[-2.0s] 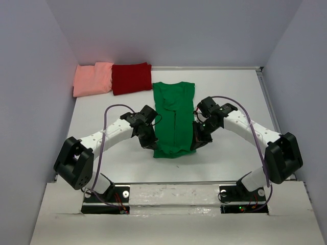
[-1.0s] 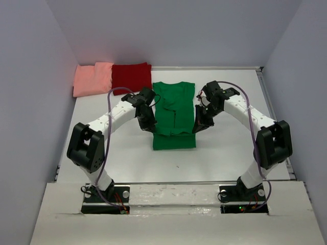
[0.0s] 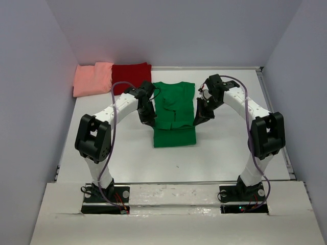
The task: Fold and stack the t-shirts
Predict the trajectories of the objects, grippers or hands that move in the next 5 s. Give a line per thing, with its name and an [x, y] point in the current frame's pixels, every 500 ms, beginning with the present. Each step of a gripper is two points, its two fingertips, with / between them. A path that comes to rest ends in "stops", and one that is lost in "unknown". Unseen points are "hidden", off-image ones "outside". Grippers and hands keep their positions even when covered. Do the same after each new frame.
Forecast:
robot's left gripper: [153, 126]/[153, 126] [154, 122]/[154, 122] [155, 119]/[155, 119] [155, 119]/[155, 119] [156, 118]/[156, 118] [157, 118]/[157, 118] [155, 119]/[156, 119] [153, 103]/[155, 102] [158, 127]/[158, 127] [166, 139]/[166, 139] [170, 135]/[170, 135]
robot's right gripper: [195, 125]/[195, 125] [195, 121]/[195, 121] [194, 119]/[194, 119] [194, 118]/[194, 118] [194, 117]/[194, 117] [193, 118]/[194, 118] [191, 116]/[196, 117] [191, 111]/[195, 113] [191, 123]/[191, 123] [186, 125]/[186, 125] [180, 126]/[180, 126]

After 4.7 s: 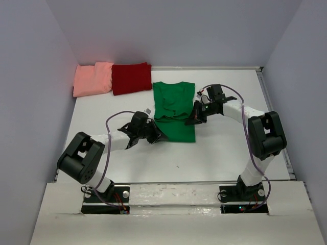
robot's left gripper: [168, 137]/[168, 137] [171, 138]/[171, 138] [171, 138]/[171, 138] [171, 139]/[171, 139] [170, 140]/[170, 140] [167, 144]/[167, 144] [168, 140]/[168, 140] [157, 119]/[165, 115] [146, 147]/[154, 144] [151, 143]/[159, 139] [149, 142]/[157, 138]
robot's right gripper: [185, 124]/[185, 124] [177, 129]/[177, 129] [170, 129]/[170, 129] [168, 129]/[168, 129] [165, 121]/[165, 121] [165, 89]/[165, 89] [175, 94]/[175, 94] [179, 116]/[192, 117] [192, 136]/[203, 141] [190, 142]/[199, 147] [187, 139]/[192, 142]

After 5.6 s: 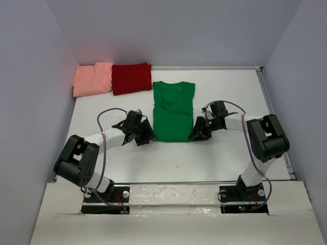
green t-shirt: [174, 112] [174, 112] [174, 112] [175, 114] [179, 124] [180, 128] [180, 124] [178, 120] [177, 118] stops
robot's left gripper: [148, 141]/[156, 138] [150, 140]/[157, 137] [155, 138]/[155, 138] [157, 140]/[157, 140] [164, 151]/[164, 151] [169, 156]/[169, 156] [167, 149]/[167, 149] [156, 132]/[156, 132] [157, 129]/[157, 129] [155, 115]/[155, 115] [154, 114]/[154, 114]
robot's right gripper: [190, 138]/[193, 140] [193, 139]/[193, 139] [193, 139]/[193, 139] [194, 140]/[194, 140] [201, 150]/[201, 150] [205, 152]/[205, 152] [205, 141]/[205, 141] [202, 133]/[202, 133] [200, 124]/[200, 124] [198, 117]/[198, 117] [198, 114]/[198, 114]

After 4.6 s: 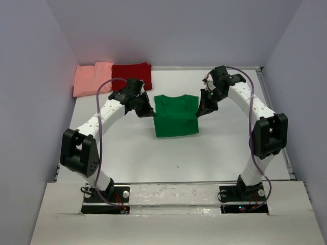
green t-shirt: [176, 116] [176, 116] [176, 114] [178, 113] [177, 112] [177, 111] [177, 110] [177, 107] [176, 104] stops
robot's left gripper: [155, 115]/[155, 115] [154, 113]/[154, 113] [155, 106]/[155, 106] [158, 101]/[158, 101] [157, 101]/[157, 101] [157, 96]/[157, 96] [157, 99]/[157, 99] [155, 95]/[155, 95] [154, 96]/[154, 96] [150, 100]/[155, 98] [142, 71]/[149, 68]
robot's right gripper: [198, 116]/[198, 116] [198, 113]/[198, 113] [197, 108]/[197, 108] [197, 102]/[197, 102] [195, 98]/[195, 98] [195, 94]/[195, 94] [192, 94]/[192, 94] [191, 91]/[191, 91] [189, 87]/[189, 87] [185, 92]/[190, 94] [187, 86]/[192, 88]

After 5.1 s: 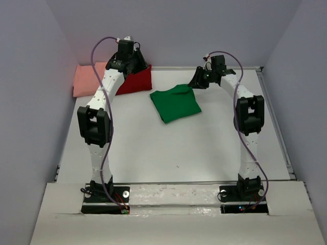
green t-shirt: [176, 104] [176, 104] [177, 104] [177, 104] [178, 106] [181, 126] [181, 139] stops
robot's left gripper: [144, 69]/[148, 67] [166, 98]/[166, 98] [178, 101]/[178, 101] [175, 107]/[175, 107] [174, 108]/[174, 108] [179, 125]/[179, 125] [179, 145]/[179, 145] [180, 138]/[180, 138] [184, 148]/[184, 148] [188, 151]/[188, 151] [189, 156]/[189, 156]
robot's right gripper: [188, 86]/[192, 87] [189, 92]/[189, 92] [189, 97]/[189, 97] [189, 102]/[189, 102] [192, 107]/[192, 107] [200, 131]/[200, 131] [206, 138]/[206, 138] [200, 134]/[200, 134] [191, 130]/[191, 130] [190, 130]/[190, 130] [187, 133]/[187, 133]

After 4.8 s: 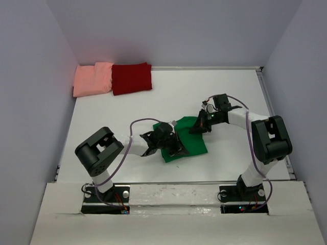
green t-shirt: [181, 139] [181, 139] [181, 139] [180, 139] [180, 139] [180, 139] [180, 139] [180, 139] [180, 139] [182, 136] [186, 133]
robot's left gripper: [189, 153]/[189, 153] [191, 157]/[191, 157] [191, 157]/[191, 157] [191, 157]/[191, 157] [191, 158]/[191, 158] [194, 151]/[194, 151] [181, 119]/[190, 116] [154, 147]/[164, 142] [155, 151]/[165, 146] [161, 145]/[168, 142] [167, 141]/[167, 141]
robot's right gripper: [189, 132]/[189, 132] [184, 133]/[184, 133] [183, 137]/[183, 137] [181, 132]/[181, 132] [176, 115]/[176, 115] [183, 81]/[184, 81] [188, 96]/[193, 100] [197, 105]/[205, 108] [202, 108]/[209, 111] [202, 113]/[210, 116] [202, 113]/[210, 116]

